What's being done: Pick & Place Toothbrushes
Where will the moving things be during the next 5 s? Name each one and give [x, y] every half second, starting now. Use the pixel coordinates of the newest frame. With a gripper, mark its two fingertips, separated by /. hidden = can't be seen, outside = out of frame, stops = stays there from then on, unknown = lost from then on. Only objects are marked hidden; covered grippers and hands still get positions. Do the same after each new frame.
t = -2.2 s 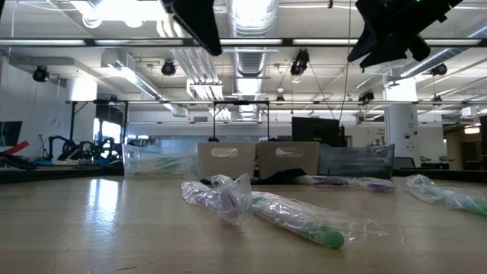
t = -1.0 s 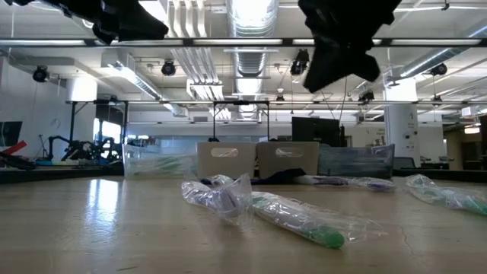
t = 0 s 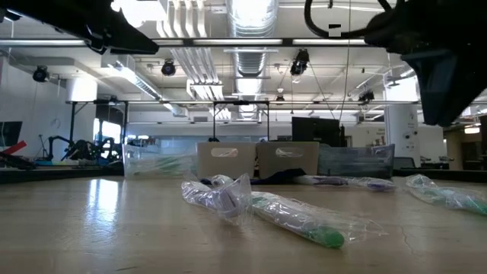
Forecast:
green toothbrush in clear wrapper: [452, 197] [452, 197] [449, 194] [446, 191] [443, 187] [412, 127] [381, 67] [353, 15] [339, 2] hidden hidden
robot's left gripper: [155, 50]/[157, 47] [155, 50]/[157, 47] [155, 50]/[157, 47] [155, 51]/[158, 48] [155, 51]/[158, 48] [154, 55]/[157, 53] [153, 60]/[156, 58] [156, 52]/[159, 50] outside outside outside
robot's right gripper: [429, 124]/[439, 125] [426, 153]/[456, 160] [427, 196]/[462, 203] [455, 211]/[475, 212] [479, 211]/[483, 211] [480, 159]/[482, 158] [374, 58]/[375, 58] outside outside outside outside

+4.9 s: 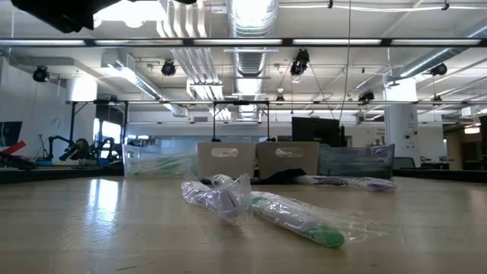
green toothbrush in clear wrapper: hidden hidden hidden hidden [242, 2] [199, 30] [171, 68] [166, 92] [163, 115] [165, 127] [164, 134]
robot's left gripper: outside outside outside outside outside [208, 2]/[209, 1] [173, 64]/[174, 64] [173, 88]/[174, 89] [171, 115]/[172, 115] [174, 125]/[175, 126] [176, 136]/[177, 137]
robot's right gripper: outside outside outside outside outside outside outside/[351, 1] outside outside outside outside

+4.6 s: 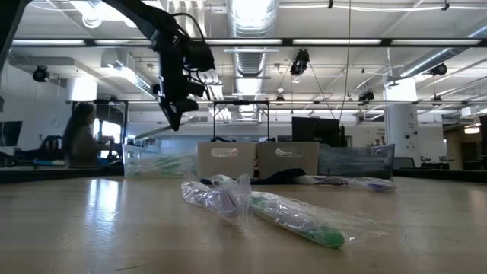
green toothbrush in clear wrapper: [166, 129] [164, 135] [165, 139] [166, 143] [166, 145] [163, 152] [163, 156] stops
robot's left gripper: [174, 128]/[174, 128] [175, 136]/[176, 137] [174, 139]/[174, 140] [175, 143]/[176, 144] [175, 146]/[176, 147] [174, 154]/[174, 155] [172, 152]/[172, 156] [166, 128]/[167, 133] [176, 100]/[179, 104] [187, 76]/[190, 75] [193, 76]/[196, 73]

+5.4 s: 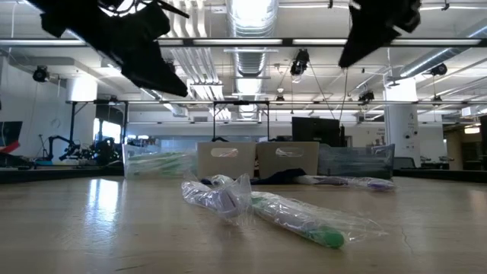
purple and white toothbrush in clear wrapper: [345, 182] [345, 182] [345, 182] [345, 182] [345, 182] [345, 182] [345, 182] [345, 183] [361, 170] [358, 186] [358, 186]
robot's left gripper: [186, 93]/[186, 89] [179, 106]/[176, 105] [171, 119]/[167, 119] stops
robot's right gripper: [341, 61]/[344, 61] [356, 107]/[362, 104] [351, 120]/[360, 117] [348, 122]/[360, 119] [339, 151]/[347, 149] [334, 163]/[341, 161] [340, 179]/[349, 177] [375, 204]/[376, 202] [391, 171]/[389, 170] [393, 158]/[385, 157] [304, 141]/[307, 143]

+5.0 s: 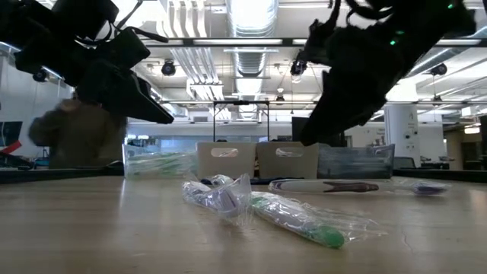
purple and white toothbrush in clear wrapper: [358, 186] [358, 186] [380, 189] [402, 192] [424, 195] [424, 195] [424, 195] [424, 195] [431, 195] [457, 193] [419, 151]
robot's right gripper: [304, 141]/[307, 143] [293, 169]/[294, 169] [338, 199]/[338, 199] [373, 114]/[373, 115] [385, 81]/[385, 81] [430, 108]/[430, 108] [413, 140]/[422, 144] [407, 176]/[456, 192] [434, 209]/[480, 220] outside [423, 167]/[424, 167]

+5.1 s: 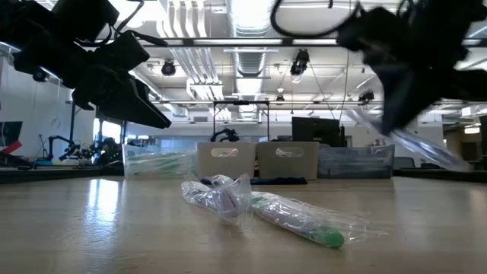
purple and white toothbrush in clear wrapper: [409, 140] [330, 78] [302, 83] [292, 92] [285, 103] [284, 113] [284, 127] [284, 142] [285, 152] [286, 155] [287, 158]
robot's right gripper: [396, 144]/[397, 145] [329, 81]/[330, 81] [300, 83]/[300, 83] [291, 91]/[291, 91] [282, 105]/[282, 105] [280, 110]/[280, 110] [275, 123]/[275, 123] [280, 139]/[280, 139] [282, 151]/[283, 151] [286, 155]/[286, 155] [281, 154]/[287, 154]

